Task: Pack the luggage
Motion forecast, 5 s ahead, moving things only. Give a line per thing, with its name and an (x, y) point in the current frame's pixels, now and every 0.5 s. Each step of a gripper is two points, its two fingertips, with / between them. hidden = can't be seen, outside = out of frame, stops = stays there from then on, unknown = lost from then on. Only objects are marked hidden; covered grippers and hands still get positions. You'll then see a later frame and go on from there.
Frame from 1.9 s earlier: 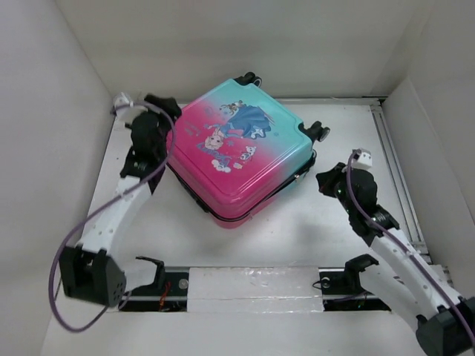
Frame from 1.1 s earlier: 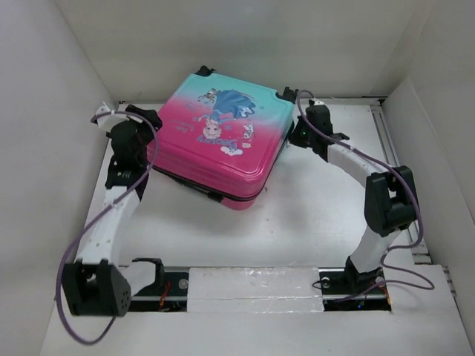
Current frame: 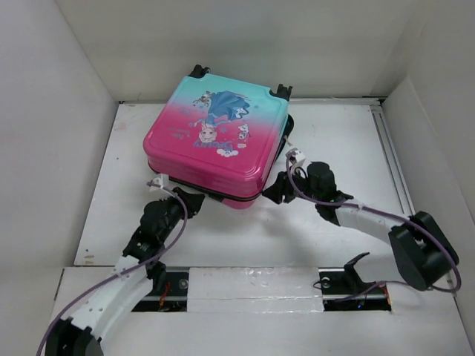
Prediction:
pink and teal suitcase: (218, 138) (218, 138) (217, 138) (229, 136) (236, 134) (236, 134) (239, 137) (255, 142) (288, 145) (281, 148) (281, 148)
robot's left gripper: (198, 196)/(203, 195) (202, 196)/(207, 194) (205, 193)/(210, 191) (225, 194)/(230, 193) (236, 198)/(249, 197) (169, 146)/(187, 131) (154, 124)/(165, 108) (182, 132)/(193, 119) (229, 165)/(239, 154) (184, 124)/(197, 106) (219, 94)/(235, 81)
robot's right gripper: (262, 192)/(268, 189) (259, 186)/(262, 184) (258, 188)/(258, 188) (258, 204)/(258, 204) (249, 201)/(249, 201) (252, 204)/(252, 204) (254, 206)/(254, 206) (270, 208)/(270, 208) (285, 202)/(285, 202) (270, 211)/(270, 211) (269, 211)/(269, 211)

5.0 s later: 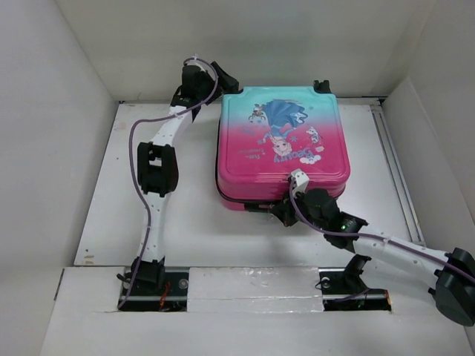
pink and teal suitcase: (281, 148) (279, 146) (279, 146) (277, 140) (279, 145) (284, 153) (284, 153) (252, 138) (246, 147) (242, 148) (240, 150)
robot's left gripper: (219, 94)/(235, 81) (227, 93)/(234, 82) (228, 86)/(229, 82) (213, 95)/(218, 83) (227, 87)/(237, 76) (236, 88)/(241, 79) (231, 85)/(234, 79) (174, 104)/(176, 96) (154, 138)/(158, 129) (147, 120)/(153, 110) (148, 130)/(153, 120)
robot's right gripper: (269, 211)/(269, 211) (267, 209)/(267, 209) (267, 208)/(267, 208) (264, 200)/(264, 200) (266, 207)/(266, 207) (273, 217)/(273, 217) (272, 216)/(272, 216) (277, 188)/(277, 188) (274, 214)/(274, 214) (271, 208)/(271, 208) (256, 231)/(256, 231)

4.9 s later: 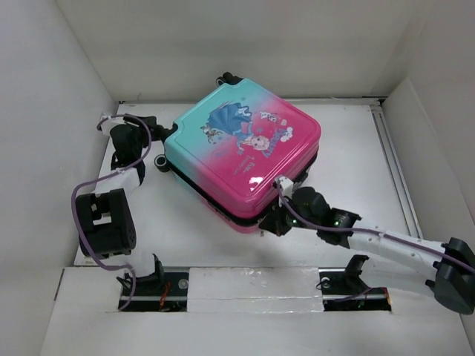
pink and teal suitcase: (241, 152) (236, 142) (239, 137) (240, 136) (238, 136) (233, 134) stops
robot's left gripper: (150, 128)/(155, 118) (145, 141)/(149, 132) (161, 160)/(165, 154) (164, 146)/(165, 144) (157, 169)/(169, 154) (166, 175)/(172, 158) (161, 166)/(163, 147) (161, 157)/(161, 142) (160, 151)/(160, 138) (146, 121)/(146, 120) (150, 155)/(153, 137)
robot's right gripper: (259, 227)/(259, 227) (279, 195)/(279, 195) (287, 203)/(287, 203) (307, 169)/(315, 171) (301, 159)/(307, 160) (294, 162)/(299, 163) (293, 175)/(298, 175) (291, 177)/(296, 176) (287, 185)/(293, 185) (257, 216)/(262, 213) (280, 189)/(287, 186)

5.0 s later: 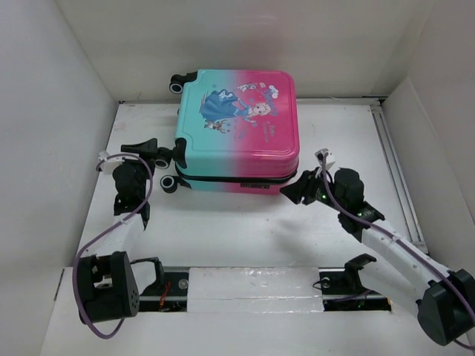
pink and teal suitcase: (235, 132) (235, 132) (234, 132) (232, 130) (229, 127) (231, 128) (230, 127) (231, 127) (227, 131) (245, 131) (251, 135)
robot's left gripper: (150, 157)/(154, 139) (162, 157)/(164, 140) (166, 153)/(166, 140) (161, 147)/(160, 134) (155, 129)/(155, 116) (160, 137)/(160, 124) (159, 137)/(159, 124) (159, 138)/(159, 125) (156, 139)/(156, 126) (180, 149)/(183, 138) (174, 156)/(180, 146)
robot's right gripper: (280, 189)/(287, 186) (279, 194)/(286, 191) (278, 194)/(285, 192) (277, 194)/(285, 191) (297, 174)/(306, 175) (285, 176)/(291, 175) (282, 173)/(284, 172) (281, 175)/(281, 175) (262, 202)/(262, 202) (297, 172)/(297, 172) (272, 195)/(272, 195)

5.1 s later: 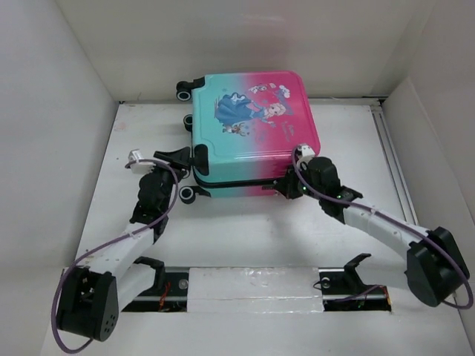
pink and teal suitcase: (252, 136) (267, 125) (275, 124) (278, 124) (278, 124) (278, 124) (278, 124) (278, 124) (257, 127) (264, 126) (272, 125)
robot's left gripper: (181, 158)/(188, 148) (225, 162)/(235, 155) (253, 165)/(261, 161) (198, 127)/(213, 116) (188, 135)/(193, 118) (193, 119)/(195, 104) (197, 110)/(197, 99) (198, 109)/(198, 100) (180, 140)/(180, 132) (196, 156)/(200, 149) (223, 164)/(227, 159)
robot's right gripper: (274, 186)/(274, 186) (253, 192)/(253, 192) (253, 189)/(253, 189) (259, 192)/(259, 192) (258, 193)/(258, 193) (257, 193)/(257, 193) (257, 193)/(257, 193) (259, 193)/(259, 193) (277, 186)/(277, 186) (281, 180)/(281, 180) (241, 184)/(241, 184)

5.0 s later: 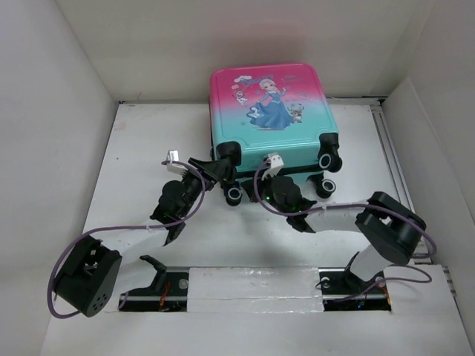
pink and teal suitcase: (272, 125) (275, 125) (275, 128) (275, 130) (278, 129) (283, 126) stops
robot's left gripper: (223, 164)/(227, 159) (236, 169)/(242, 165) (224, 167)/(236, 164) (237, 172)/(238, 172) (262, 184)/(264, 184) (252, 177)/(259, 177) (237, 209)/(244, 210) (251, 200)/(264, 203) (254, 192)/(267, 196) stops
robot's right gripper: (241, 184)/(241, 184) (232, 188)/(232, 188) (237, 196)/(237, 196) (243, 199)/(243, 199) (258, 202)/(258, 202) (248, 207)/(253, 207) (250, 228)/(264, 220) (264, 191)/(287, 183) (262, 185)/(284, 179) (259, 181)/(271, 177) (258, 180)/(270, 176)

